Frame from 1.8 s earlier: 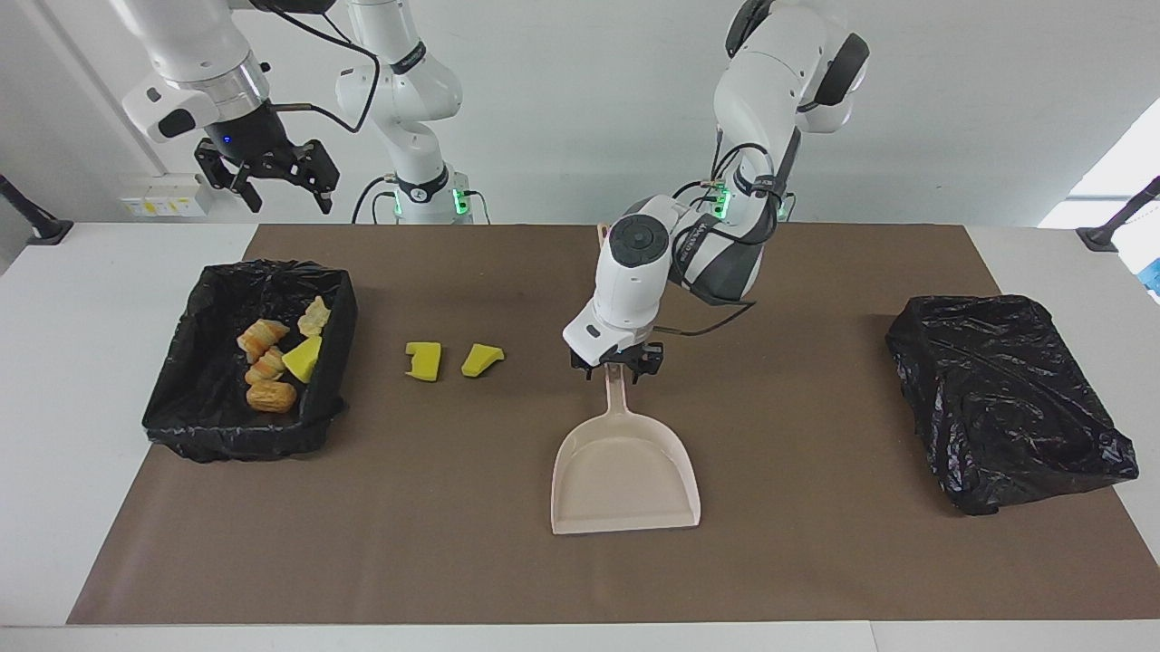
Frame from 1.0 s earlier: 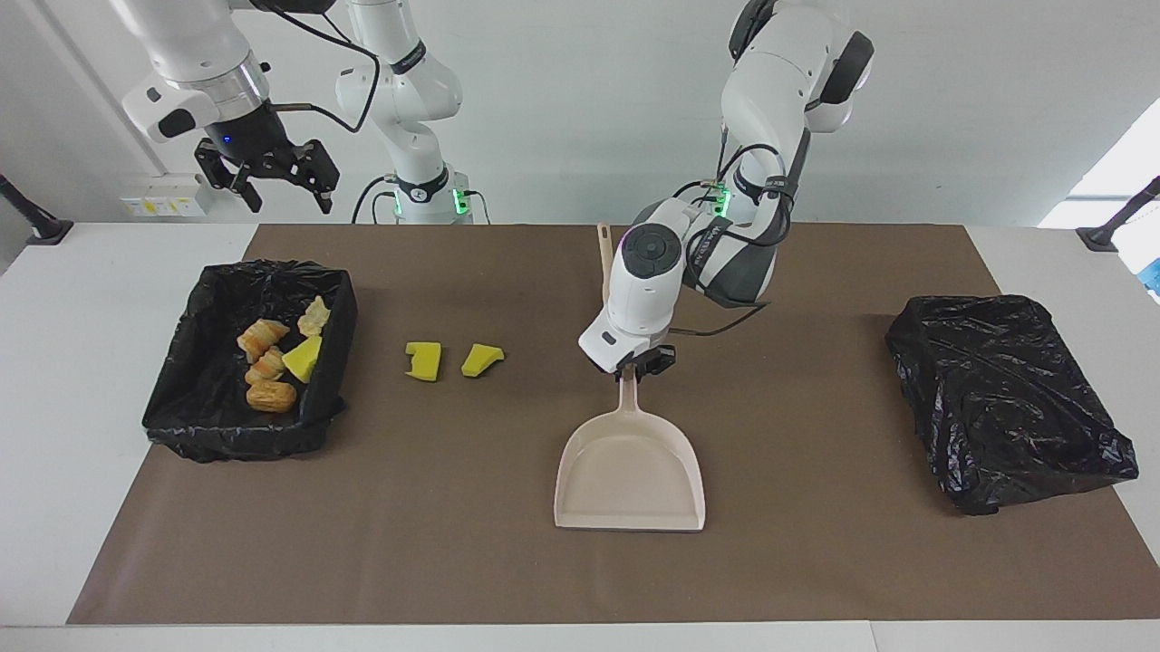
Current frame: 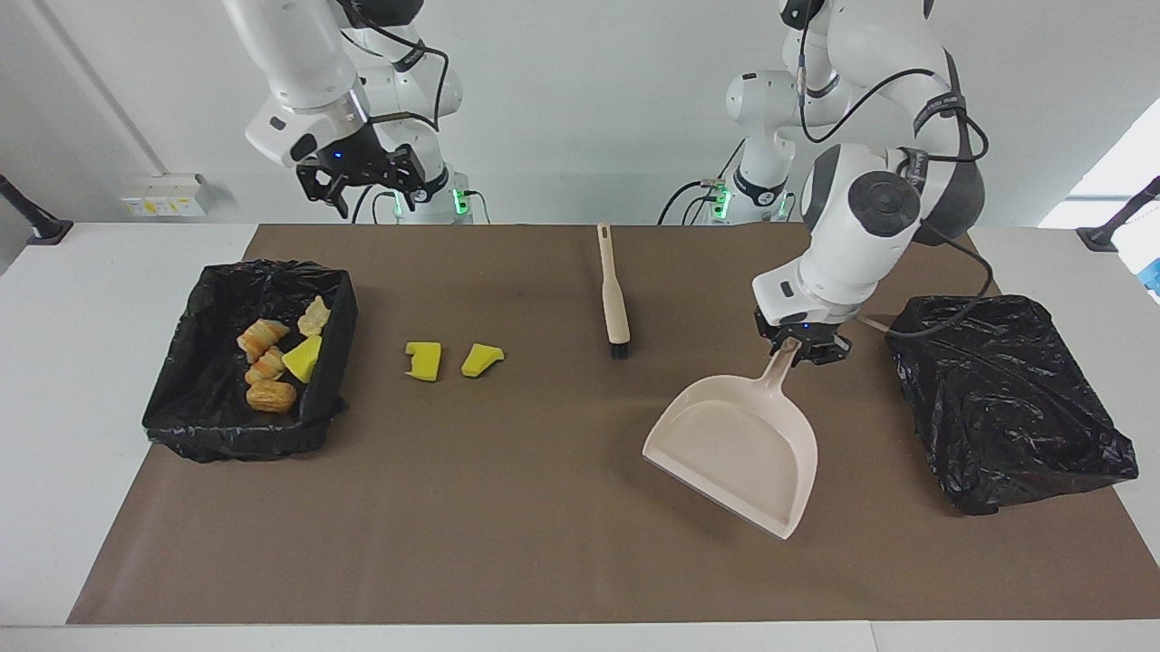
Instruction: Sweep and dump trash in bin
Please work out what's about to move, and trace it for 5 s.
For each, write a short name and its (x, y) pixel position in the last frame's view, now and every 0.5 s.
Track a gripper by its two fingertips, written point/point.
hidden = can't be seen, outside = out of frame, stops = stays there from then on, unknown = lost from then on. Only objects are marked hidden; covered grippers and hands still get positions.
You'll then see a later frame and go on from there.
pale pink dustpan: (736, 446) (795, 408) (813, 390) (798, 372) (788, 363) (770, 358) (742, 353) (716, 353) (701, 354) stops
beige hand brush with black bristles: (613, 295) (613, 295) (613, 295) (613, 295) (613, 295) (609, 297) (581, 302) (512, 316) (422, 336) (400, 332) (464, 326)
yellow and green sponge piece: (424, 360) (424, 360) (424, 360) (424, 360) (424, 360) (424, 360) (424, 360) (424, 360) (424, 360) (436, 360) (493, 363)
yellow sponge piece: (482, 359) (482, 359) (482, 359) (482, 359) (482, 359) (482, 359) (482, 359) (482, 359) (482, 359) (488, 359) (522, 365)
robot's left gripper: (780, 352)/(797, 362) (859, 333)/(875, 346) (886, 324)/(900, 339) (878, 322)/(889, 337) (870, 326)/(880, 341) (854, 319)/(863, 333) (820, 321)/(827, 334) (791, 319)/(798, 332) (776, 319)/(783, 332) stops
robot's right gripper: (353, 215)/(415, 209) (486, 229)/(540, 226) (566, 227)/(614, 227) (594, 247)/(636, 247) (592, 252)/(626, 253) (597, 254)/(616, 255) (595, 253)/(607, 254) (512, 260)/(526, 263) (429, 284)/(443, 288) (399, 278)/(412, 280) (469, 274)/(482, 274)

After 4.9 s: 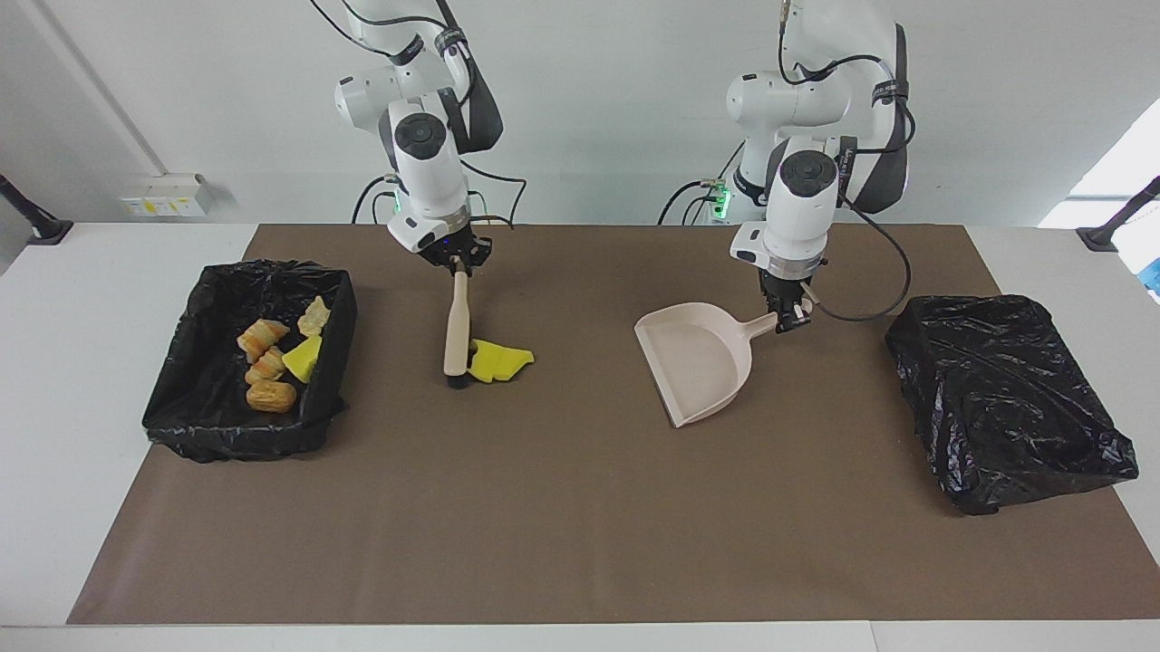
pale pink dustpan: (698, 357) (699, 358) (700, 359) (700, 359) (700, 359) (701, 360) (720, 370) (745, 375) (735, 364) (714, 349) (707, 339)
beige hand brush with black bristles: (457, 326) (497, 329) (492, 337) (489, 348) (555, 348) (647, 327) (638, 322) (600, 315) (607, 313) (632, 312) (598, 315)
yellow and green sponge piece: (486, 360) (525, 372) (541, 377) (544, 377) (582, 371) (682, 352) (663, 351) (589, 346) (599, 351) (610, 348) (620, 348)
yellow sponge piece: (513, 362) (558, 376) (578, 382) (580, 381) (612, 373) (710, 354) (730, 362) (756, 368) (746, 358) (725, 344) (721, 337)
robot's left gripper: (774, 319)/(782, 332) (774, 319)/(782, 332) (774, 319)/(782, 332) (774, 319)/(782, 332) (774, 319)/(783, 332) (774, 319)/(783, 332) (781, 321)/(791, 332) (812, 318)/(825, 329) (799, 311)/(810, 323) (770, 302)/(778, 315) (783, 306)/(790, 319)
robot's right gripper: (454, 274)/(467, 274) (515, 274)/(529, 273) (477, 280)/(492, 280) (476, 293)/(490, 292) (534, 301)/(547, 298) (625, 285)/(638, 281) (615, 275)/(628, 271) (581, 261)/(595, 258) (589, 262)/(603, 259) (644, 255)/(657, 250) (573, 263)/(587, 261)

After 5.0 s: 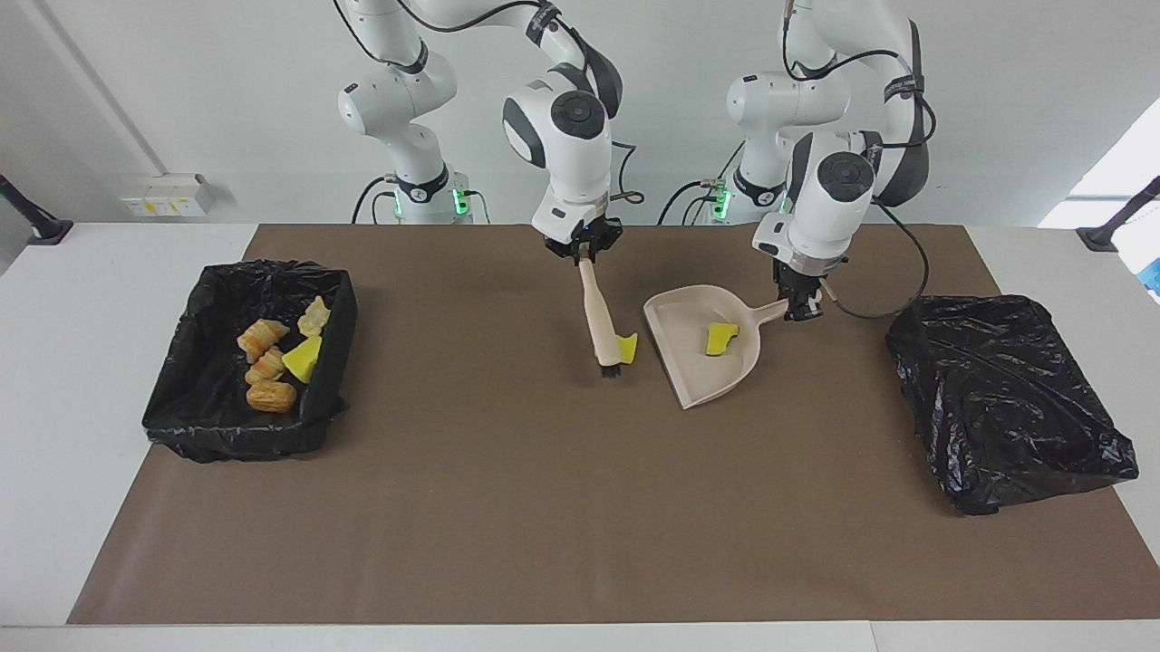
pale pink dustpan: (707, 339) (707, 339) (708, 340) (716, 342) (725, 347) (730, 351) (725, 350) (718, 346) (714, 344) (718, 347) (730, 352)
beige hand brush with black bristles: (598, 315) (598, 317) (631, 308) (668, 298) (684, 292) (694, 283) (633, 293) (622, 325) (675, 313) (668, 305) (641, 287)
yellow and green sponge piece: (620, 348) (628, 345) (648, 344) (675, 342) (681, 353) (680, 364) (676, 362) (669, 359) (712, 349) stops
yellow sponge piece: (721, 337) (721, 337) (723, 338) (728, 340) (736, 344) (741, 348) (736, 346) (731, 343) (744, 352) (746, 356) (759, 360)
robot's right gripper: (576, 263)/(590, 261) (567, 267)/(580, 266) (635, 258)/(648, 256) (662, 246)/(674, 245) (693, 230)/(706, 229) (700, 222)/(713, 221) (630, 235)/(644, 234) (594, 277)/(606, 273) (647, 263)/(660, 258) (653, 255)/(666, 250) (627, 233)/(640, 230)

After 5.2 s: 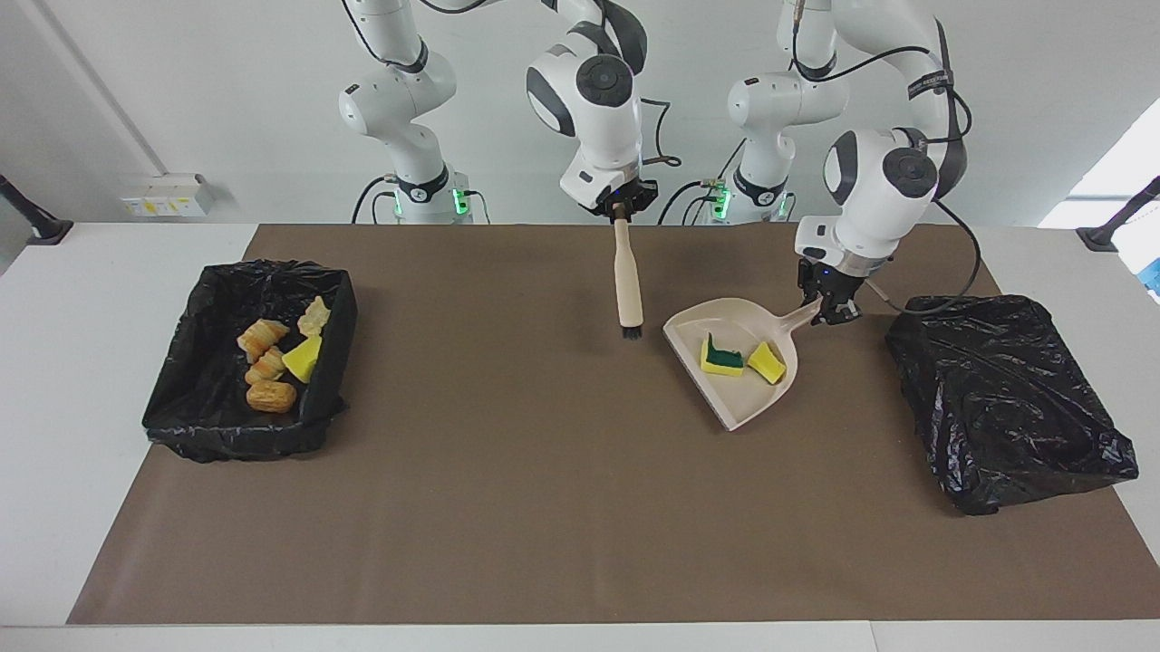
pale pink dustpan: (736, 355) (828, 341) (924, 333) (1014, 330) (1073, 341) (1095, 363) (1109, 375) (1110, 369) (1106, 354) (1070, 332) (1012, 339)
beige hand brush with black bristles: (627, 277) (638, 257) (649, 268) stops
yellow and green sponge piece: (721, 357) (811, 342) (903, 332) (990, 327) (1047, 339) (1060, 362) (1042, 380) (1012, 389) stops
yellow sponge piece: (767, 362) (862, 350) (957, 348) (1048, 344) (1107, 354) (1119, 375) (1090, 396) (1032, 410) (1037, 427) stops
robot's left gripper: (807, 311)/(817, 323) (902, 290)/(915, 303) (1006, 294)/(1020, 307) (1128, 290)/(1143, 304) outside outside outside outside outside outside (1088, 250)/(1113, 261)
robot's right gripper: (614, 221)/(628, 219) (629, 210)/(642, 210) (639, 225)/(651, 225) (630, 220)/(666, 218) (595, 219)/(644, 214) (503, 241)/(559, 229) (375, 267)/(439, 258) (284, 272)/(348, 273) (250, 229)/(315, 232) (259, 232)/(324, 233) (260, 232)/(325, 233)

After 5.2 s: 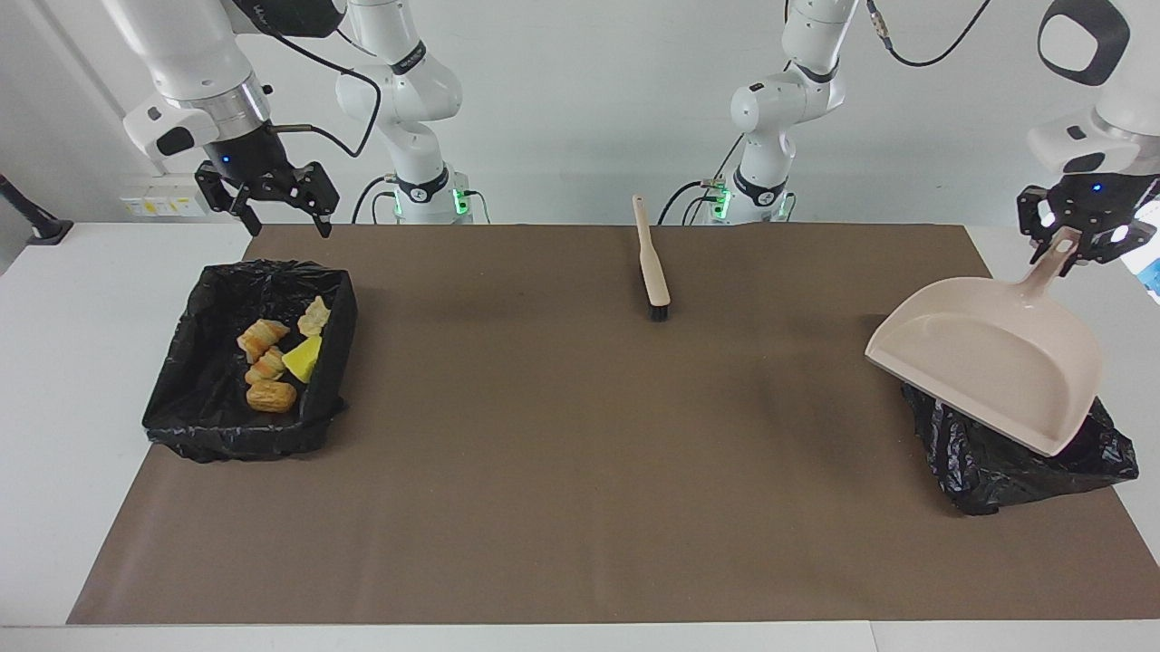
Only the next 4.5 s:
pale pink dustpan: (990, 353) (857, 387) (733, 421) (659, 438) (651, 435) stops
robot's left gripper: (1037, 262)/(1062, 271) (863, 288)/(885, 293) (722, 331)/(741, 334) (655, 353)/(672, 356) (647, 354)/(663, 356) (642, 353)/(689, 358) (741, 344)/(793, 344) (820, 291)/(875, 290) (876, 229)/(936, 228) (878, 227)/(940, 227)

